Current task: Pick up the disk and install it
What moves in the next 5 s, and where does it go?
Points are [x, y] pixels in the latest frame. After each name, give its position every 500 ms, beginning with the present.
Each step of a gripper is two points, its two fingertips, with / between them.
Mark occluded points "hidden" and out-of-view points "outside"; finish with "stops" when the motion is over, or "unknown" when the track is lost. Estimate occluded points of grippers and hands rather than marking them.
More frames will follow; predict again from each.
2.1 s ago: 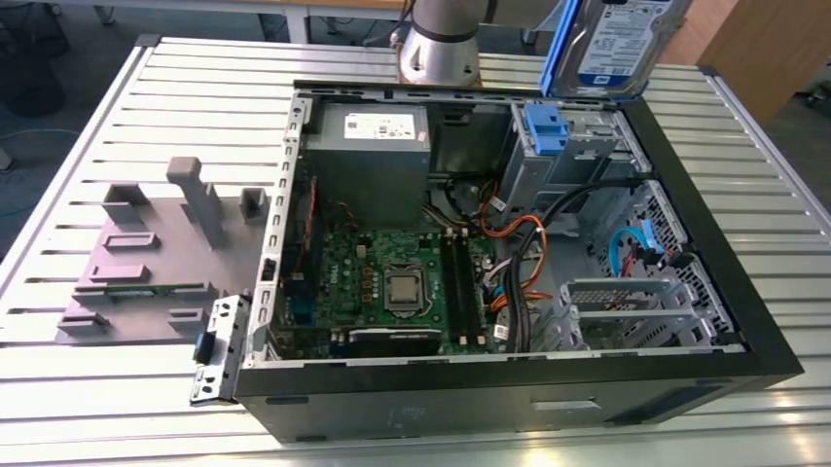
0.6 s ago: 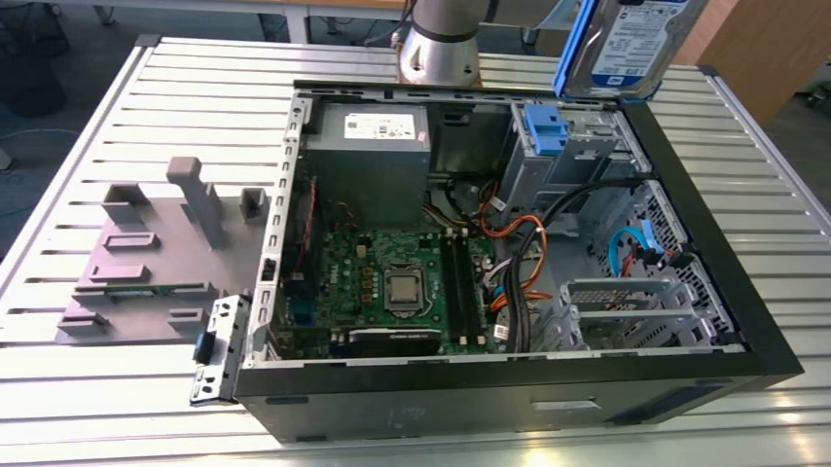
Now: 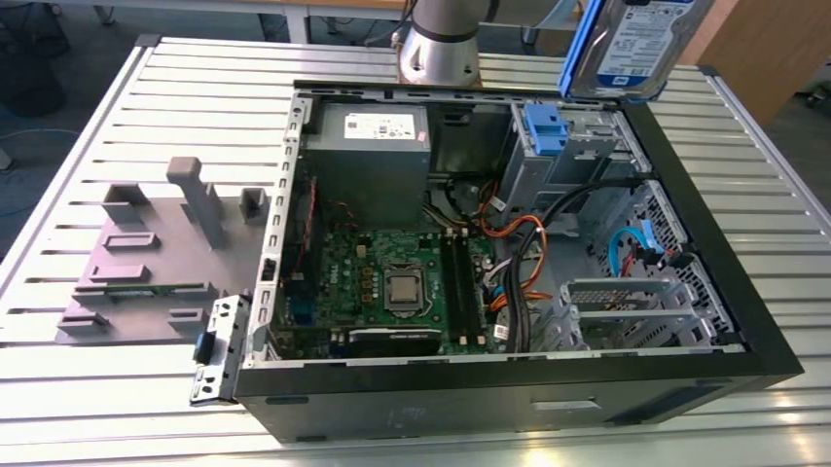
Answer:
hard disk in blue caddy: [643, 26] [647, 26] [649, 26] [649, 26] [650, 28] [652, 30] [653, 32] [654, 33] stops
gripper: outside/[633, 4] outside/[637, 4] outside/[638, 4] outside/[638, 4] outside/[639, 5] outside/[641, 7] outside/[643, 10] outside/[645, 12] stops

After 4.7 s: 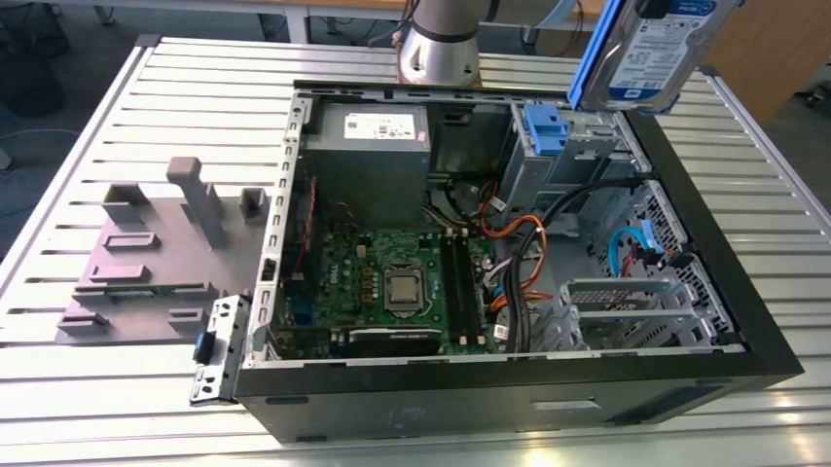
hard disk in blue caddy: [657, 38] [658, 39] [658, 39] [659, 40] [664, 46] [671, 54] [672, 56] stops
gripper: [635, 1]/[648, 16] [636, 2]/[649, 17] [637, 2]/[649, 17] [637, 3]/[650, 18] [640, 6]/[653, 22] [649, 17]/[662, 34] [650, 18]/[664, 35] [651, 19]/[665, 36] stops

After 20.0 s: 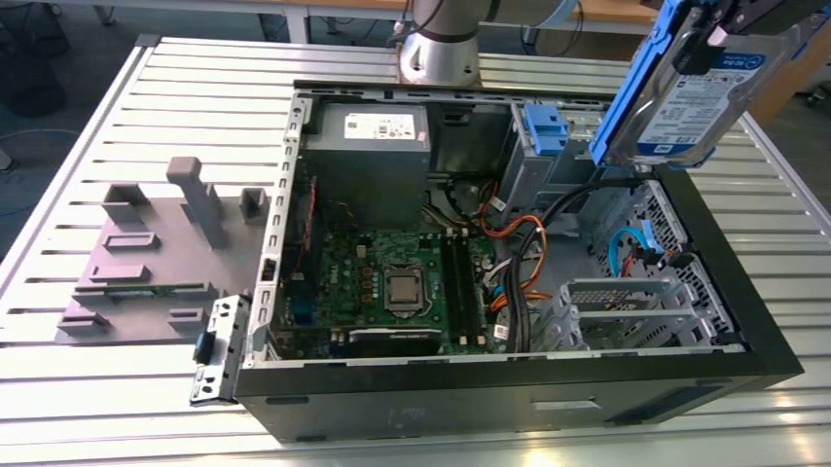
hard disk in blue caddy: [696, 86] [696, 86] [696, 87] [697, 88] [697, 88] [698, 89] [698, 89] [699, 90] [700, 92] [703, 95] [707, 100]
gripper: [674, 48]/[690, 68] [674, 49]/[690, 68] [675, 49]/[691, 69] [675, 50]/[692, 70] [676, 51]/[692, 71] [676, 52]/[693, 72] [677, 52]/[693, 72] [678, 53]/[694, 73] [678, 54]/[695, 74] [679, 55]/[696, 75] [688, 66]/[705, 87]

